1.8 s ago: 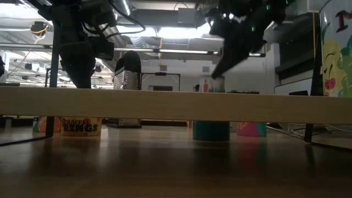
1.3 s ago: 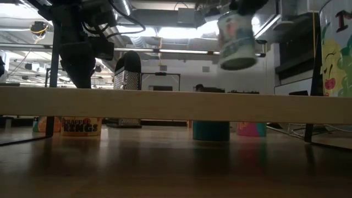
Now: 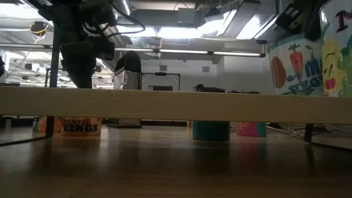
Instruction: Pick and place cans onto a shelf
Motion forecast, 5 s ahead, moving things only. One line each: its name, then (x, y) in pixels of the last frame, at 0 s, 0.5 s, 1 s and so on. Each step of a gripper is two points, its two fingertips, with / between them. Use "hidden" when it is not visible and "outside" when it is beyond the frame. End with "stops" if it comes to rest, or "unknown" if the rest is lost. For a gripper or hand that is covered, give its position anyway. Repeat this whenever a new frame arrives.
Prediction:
robot's left gripper: (91, 99)/(91, 98) (91, 99)/(91, 98) (91, 99)/(91, 98) (91, 99)/(91, 98) (101, 96)/(101, 95) (112, 91)/(113, 89) (115, 89)/(115, 88) stops
robot's right gripper: (313, 38)/(311, 39) (317, 35)/(308, 41) (318, 29)/(307, 36) outside outside (267, 5)/(260, 12) (206, 30)/(206, 33) (184, 69)/(188, 70) (186, 100)/(190, 100) (190, 110)/(194, 109) (192, 111)/(196, 110)

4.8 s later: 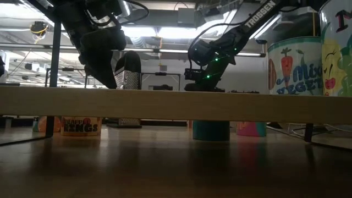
diced tomatoes can: (199, 114) (199, 114) (199, 114) hidden hidden (196, 66) (195, 76) (196, 79) (197, 82) stops
robot's left gripper: (115, 89)/(116, 88) (115, 89)/(116, 88) (115, 89)/(116, 88) (115, 89)/(116, 88) (115, 89)/(116, 88) (116, 89)/(116, 87) (118, 88)/(118, 86) (118, 88)/(118, 86) (118, 88)/(119, 86) (135, 69)/(135, 66) (158, 15)/(157, 9)
robot's right gripper: (191, 110)/(196, 109) (192, 117)/(197, 115) (192, 116)/(192, 116) (186, 91)/(186, 92) (188, 57)/(187, 58) (212, 35)/(211, 36) (205, 54)/(203, 55) (207, 55)/(203, 56) (211, 52)/(199, 59) (220, 27)/(207, 37) (237, 49)/(226, 54)

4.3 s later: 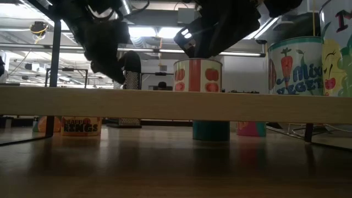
diced tomatoes can: (197, 84) (197, 84) (197, 84) (197, 84) (197, 84) (197, 84) (200, 83) (200, 84) (200, 84) (202, 84) (207, 84)
robot's left gripper: (125, 82)/(125, 80) (152, 34)/(151, 29) (176, 2)/outside (181, 32)/(179, 22) (178, 51)/(176, 42) (172, 65)/(170, 59) (174, 76)/(174, 73) (173, 80)/(174, 78) (164, 77)/(163, 72) (176, 74)/(177, 71) (177, 78)/(178, 75)
robot's right gripper: (212, 49)/(200, 57) (235, 39)/(223, 46) (230, 68)/(221, 71) (217, 82)/(209, 84) (212, 77)/(205, 79) (213, 85)/(206, 87) (219, 82)/(210, 86) (232, 82)/(221, 86) (220, 83)/(211, 86) (226, 75)/(216, 80) (245, 79)/(234, 84)

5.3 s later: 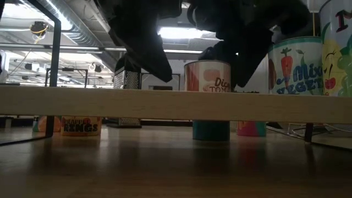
mixed vegetables can: (297, 71) (297, 71) (300, 71) (302, 70) stops
diced tomatoes can: (207, 85) (207, 85) (209, 85) (210, 84) (211, 84) (215, 85) stops
robot's left gripper: (169, 78)/(169, 74) (181, 72)/(181, 67) (183, 73)/(183, 69) (184, 74)/(184, 70) (182, 76)/(183, 72) (188, 71)/(188, 67) (193, 67)/(194, 63) (182, 64)/(182, 60) (188, 79)/(188, 74) (189, 81)/(190, 78) (175, 54)/(174, 49)
robot's right gripper: (242, 86)/(232, 89) (226, 86)/(218, 89) (239, 78)/(229, 84) (251, 78)/(239, 84) (241, 87)/(231, 90) (242, 88)/(232, 90) (240, 75)/(231, 78) (231, 77)/(223, 79) (226, 75)/(218, 77) (235, 78)/(226, 80) (236, 77)/(228, 80)

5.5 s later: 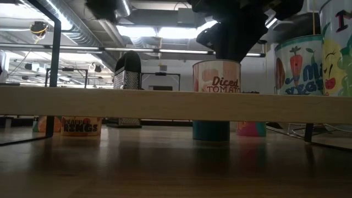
mandarin oranges can: (48, 115) (48, 115) (48, 115) (48, 115) (46, 115) (43, 115) (61, 87) (104, 44) (137, 38) (118, 76) (116, 79)
robot's left gripper: (116, 22)/(114, 18) (63, 42)/(61, 40) (39, 88)/(32, 88) (40, 96)/(32, 96) (38, 103)/(30, 104) (35, 106)/(33, 106) (42, 86)/(42, 86) (110, 21)/(110, 21) (132, 18)/(132, 18) (113, 53)/(113, 52) (114, 55)/(113, 51)
robot's right gripper: (231, 70)/(223, 72) (231, 69)/(223, 72) (231, 69)/(222, 72) (230, 69)/(222, 72) (230, 69)/(222, 72) (231, 69)/(223, 72) (246, 29)/(237, 35) (247, 25)/(238, 31) stops

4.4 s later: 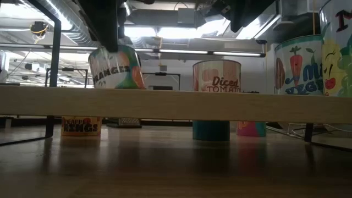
mandarin oranges can: (118, 75) (117, 79) (113, 82) (113, 82) (113, 82) (113, 82) (111, 82) (109, 81) (109, 79) (108, 77) (108, 76)
robot's left gripper: (113, 52)/(113, 52) (114, 54)/(113, 51) (122, 49)/(121, 44) (115, 54)/(113, 53) (112, 76)/(111, 76) (114, 75)/(113, 75) (109, 75)/(108, 74) (102, 72)/(100, 71) (83, 66)/(80, 63) (88, 70)/(85, 68) (96, 67)/(94, 65)
robot's right gripper: (246, 24)/(236, 30) (245, 24)/(236, 30) (242, 22)/(233, 28) (205, 2)/(198, 9) (164, 36)/(159, 41) (148, 53)/(144, 56) (138, 60)/(136, 63) (136, 63)/(136, 64) (138, 66)/(138, 67) (143, 57)/(142, 59) (142, 58)/(140, 61)

